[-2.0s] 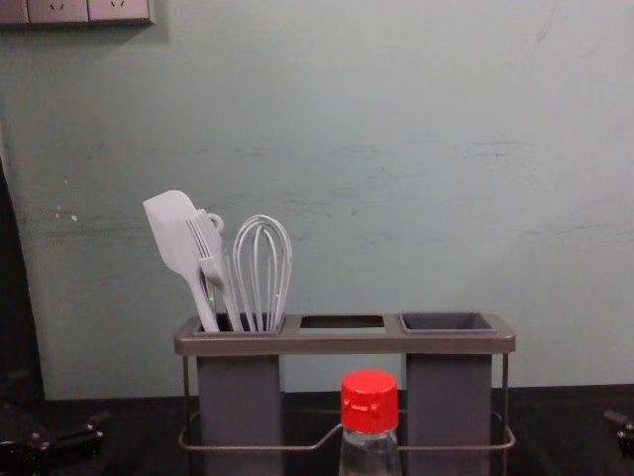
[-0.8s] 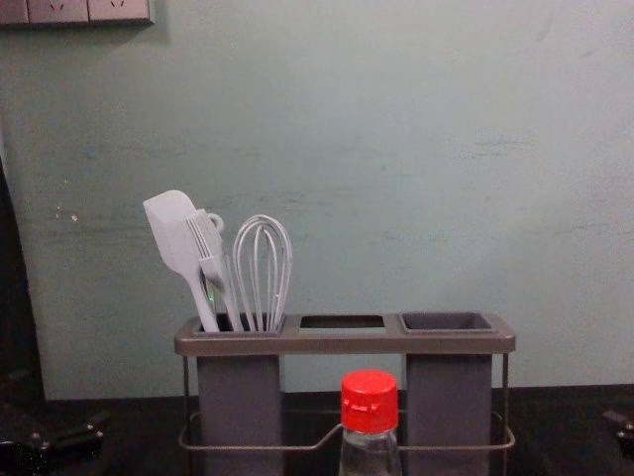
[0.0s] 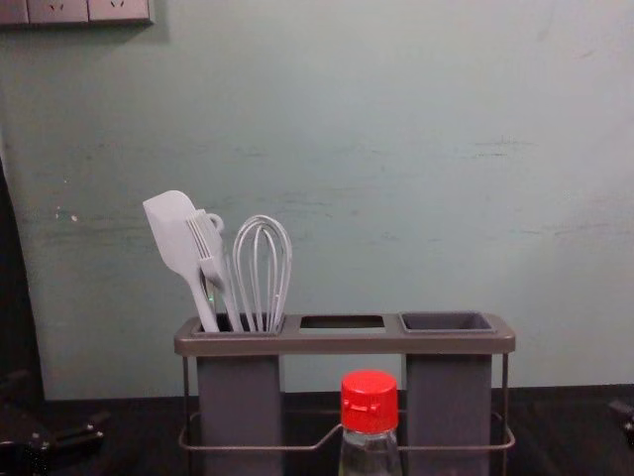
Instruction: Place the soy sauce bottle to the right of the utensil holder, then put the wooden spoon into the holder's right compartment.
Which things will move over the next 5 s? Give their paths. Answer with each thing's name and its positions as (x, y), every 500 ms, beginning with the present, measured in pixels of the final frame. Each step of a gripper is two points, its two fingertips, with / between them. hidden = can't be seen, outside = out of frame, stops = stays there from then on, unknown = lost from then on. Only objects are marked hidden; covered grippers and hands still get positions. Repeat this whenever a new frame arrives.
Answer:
robot's right gripper: (618, 414)/outside outside (587, 449)/outside (461, 450)/(509, 385) (396, 455)/(448, 382) (346, 437)/(403, 373) (328, 441)/(386, 379) (330, 440)/(388, 378) (334, 434)/(383, 381) (349, 418)/(372, 393) (349, 418)/(372, 393)

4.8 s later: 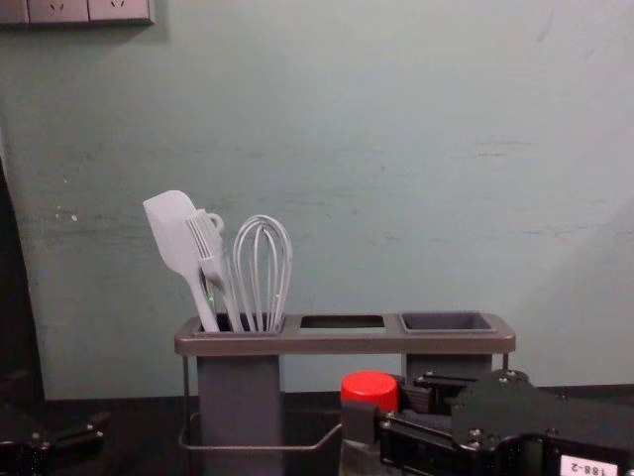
soy sauce bottle with red cap: (369, 426) (368, 424) (497, 441) (626, 458) (621, 427) (615, 395) (598, 390) (578, 392) (561, 394) (556, 394) (555, 395)
robot's right gripper: (349, 418)/(372, 394) (348, 416)/(371, 391) (418, 373)/(441, 351) outside outside (629, 319)/outside (580, 298)/(600, 289) (553, 312)/(573, 303) (547, 325)/(567, 315) (542, 322)/(562, 313) (538, 323)/(563, 312)

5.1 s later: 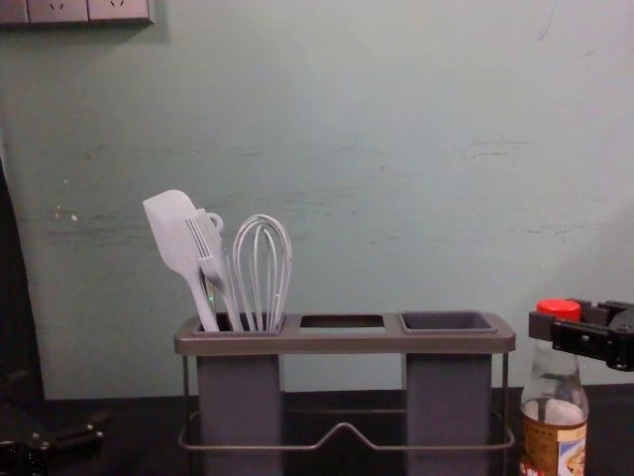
robot's right gripper: (535, 324)/(565, 311) (526, 330)/(577, 307) (549, 299)/(605, 277) (599, 241)/outside (558, 329)/(614, 288) outside outside outside outside outside outside

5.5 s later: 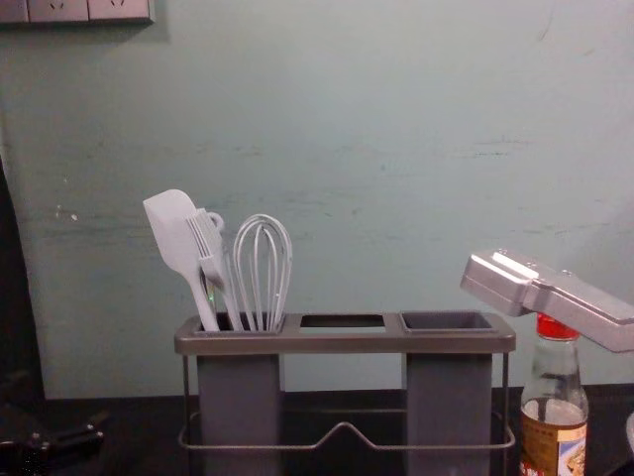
wooden spoon: hidden hidden hidden hidden hidden (497, 451) (526, 339) (497, 236) (468, 134) (448, 131) (429, 153)
robot's right gripper: outside outside outside outside outside outside/(498, 439) (440, 295)/(494, 256) (426, 123)/(485, 96) (399, 24)/(454, 16) (376, 46)/(427, 41) (357, 91)/(405, 83)

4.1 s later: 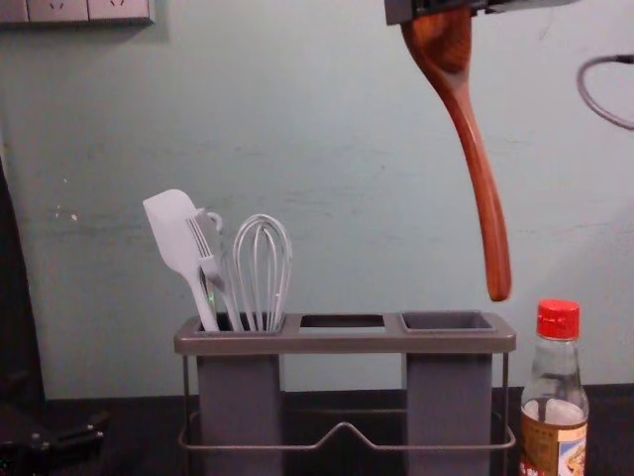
wooden spoon: (463, 113) (444, 135) (425, 157) (419, 175) (431, 185) (443, 195) (448, 231) (450, 273) (449, 304) (446, 316) (444, 317)
robot's right gripper: (392, 12)/(447, 7) (372, 55)/(423, 50) (356, 95)/(404, 86) (351, 110)/(398, 101) (373, 133)/(421, 122) (397, 132)/(445, 120) (408, 165)/(456, 151) (407, 211)/(454, 194) (410, 246)/(457, 228) (406, 258)/(452, 240) (404, 262)/(450, 244)

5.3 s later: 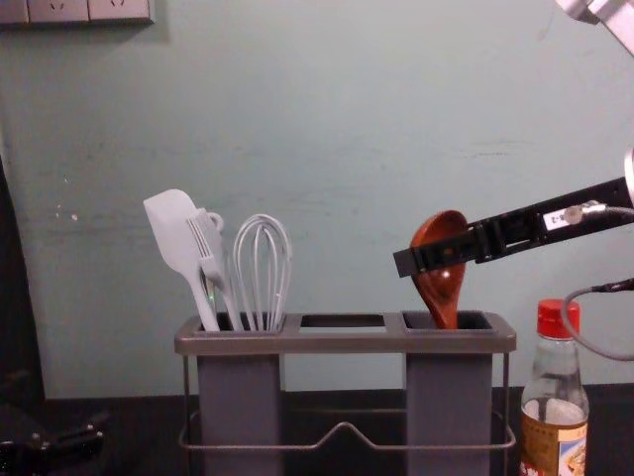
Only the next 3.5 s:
wooden spoon: (444, 316) (433, 318) (423, 319) stops
robot's right gripper: (403, 265)/(452, 246) (401, 265)/(456, 243) (401, 263)/(456, 242) (435, 272)/(497, 234) (530, 329)/(623, 280) (601, 442)/outside (601, 462)/outside (601, 460)/outside

